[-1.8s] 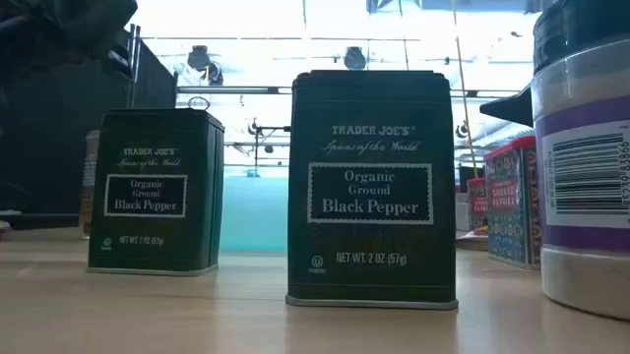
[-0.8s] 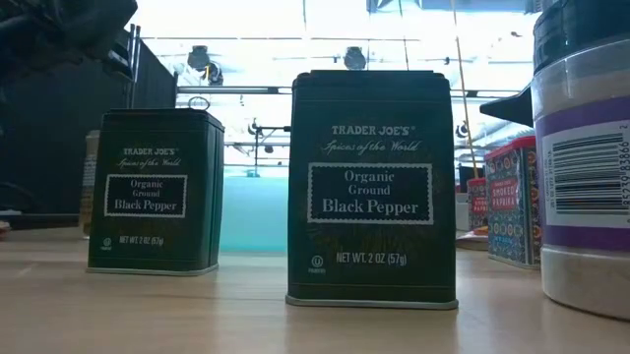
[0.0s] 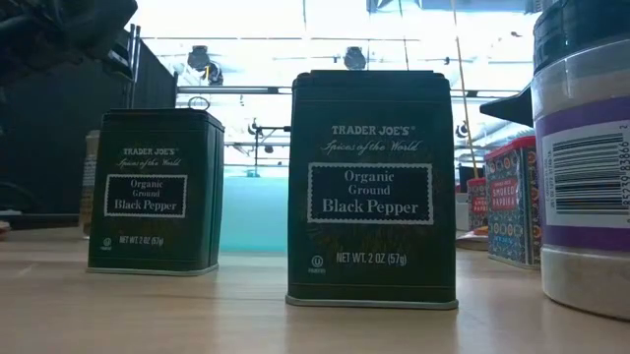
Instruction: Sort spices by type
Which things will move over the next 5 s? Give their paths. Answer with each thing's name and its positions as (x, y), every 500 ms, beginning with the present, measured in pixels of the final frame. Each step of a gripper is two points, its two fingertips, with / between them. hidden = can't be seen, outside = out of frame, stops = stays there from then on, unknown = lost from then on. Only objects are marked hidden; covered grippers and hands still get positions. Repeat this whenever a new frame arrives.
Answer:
robot's left gripper: (137, 5)/(134, 2) (137, 5)/(134, 2) outside outside outside (221, 3)/outside outside (216, 32)/(215, 29) (215, 45)/(214, 43) outside (212, 5)/(211, 2)
robot's right gripper: (479, 111)/(479, 111) (479, 109)/(479, 109) (479, 103)/(479, 103) (486, 40)/(486, 40) (451, 36)/(451, 36) (412, 37)/(412, 37) (386, 69)/(386, 69) (387, 73)/(387, 73) (402, 66)/(402, 66) (386, 40)/(386, 40) (407, 38)/(407, 38)

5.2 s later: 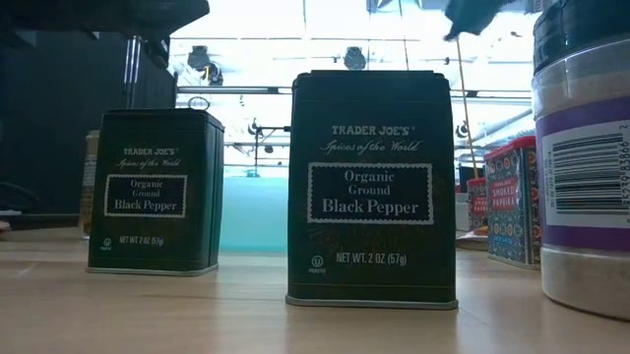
robot's left gripper: (211, 7)/(210, 4) outside outside outside outside outside outside outside outside stops
robot's right gripper: (452, 39)/(452, 39) (506, 65)/(506, 65) (517, 83)/(520, 85) (502, 105)/(518, 109) (524, 161)/(529, 161) (522, 184)/(522, 184) (524, 174)/(524, 174) (527, 151)/(535, 151) (507, 158)/(527, 160) (525, 180)/(545, 181) (514, 179)/(535, 182)

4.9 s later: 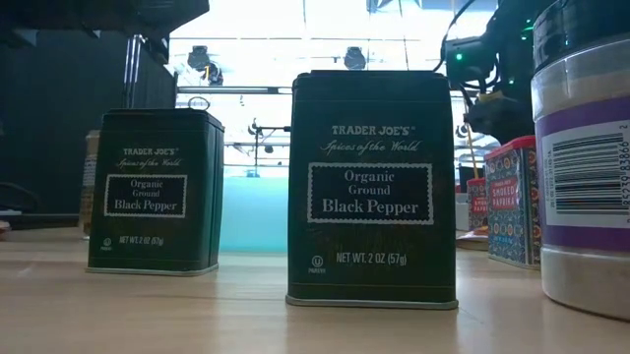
robot's right gripper: (517, 180)/(538, 182) (510, 179)/(538, 182) (513, 183)/(541, 185) (512, 208)/(540, 211) (519, 195)/(538, 196) (459, 97)/(470, 104) (438, 106)/(435, 109) (457, 127)/(456, 127) (458, 150)/(473, 150) (470, 173)/(486, 175) (469, 180)/(486, 182)

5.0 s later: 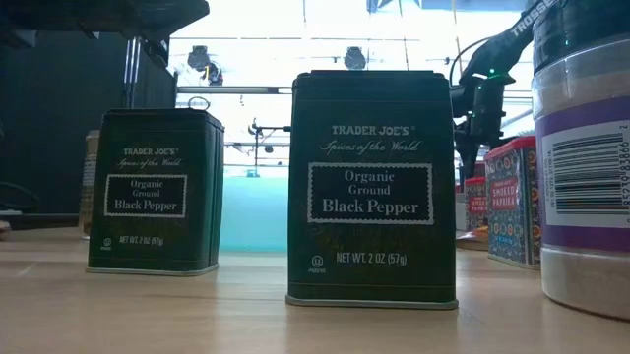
robot's left gripper: (211, 8)/(210, 5) (211, 9)/(210, 6) (211, 9)/(210, 6) (211, 9)/(210, 6) (211, 9)/(210, 6) (211, 7)/(210, 5) (211, 7)/(210, 5) (211, 7)/(210, 5) (212, 8)/(211, 5) outside outside
robot's right gripper: (469, 180)/(486, 182) (471, 188)/(488, 190) (471, 194)/(489, 196) (464, 193)/(487, 195) (459, 178)/(482, 182) (473, 153)/(485, 156) (489, 192)/(489, 192) (489, 196)/(489, 196) (470, 157)/(470, 157) (419, 82)/(419, 82) (403, 23)/(403, 23)

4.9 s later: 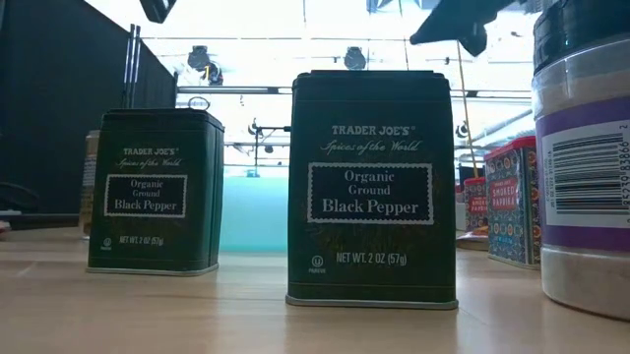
clear jar of tan spice: (102, 184) (102, 184) (102, 184) (102, 184) (102, 184) (102, 184) (102, 184) (102, 184) (102, 184) (124, 160) (157, 130)
robot's left gripper: outside outside (113, 81)/(114, 79) (102, 81)/(99, 71) (138, 94)/(120, 75) (138, 109)/(115, 96) (137, 130)/(115, 122) (134, 153)/(110, 147) (137, 160)/(117, 156) (144, 144)/(128, 137) (170, 98)/(174, 97)
robot's right gripper: (409, 38)/(409, 38) outside outside outside (401, 2)/(401, 2) (401, 3)/(401, 3) (403, 8)/(403, 8) stops

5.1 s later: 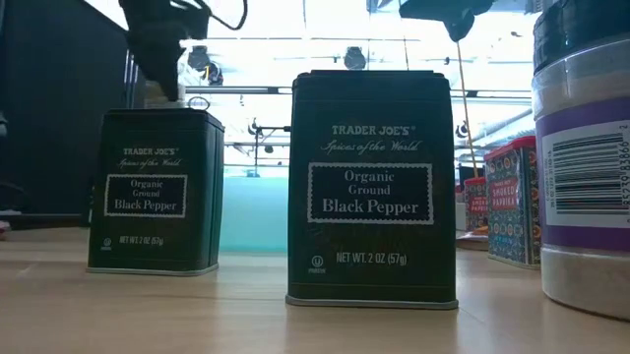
robot's left gripper: (167, 99)/(174, 100) (153, 114)/(165, 117) (148, 121)/(162, 120) (146, 135)/(161, 134) (146, 147)/(161, 150) (154, 157)/(169, 160) (157, 169)/(173, 171) (159, 176)/(176, 178) (160, 180)/(179, 184) (163, 166)/(183, 169) (178, 148)/(190, 147)

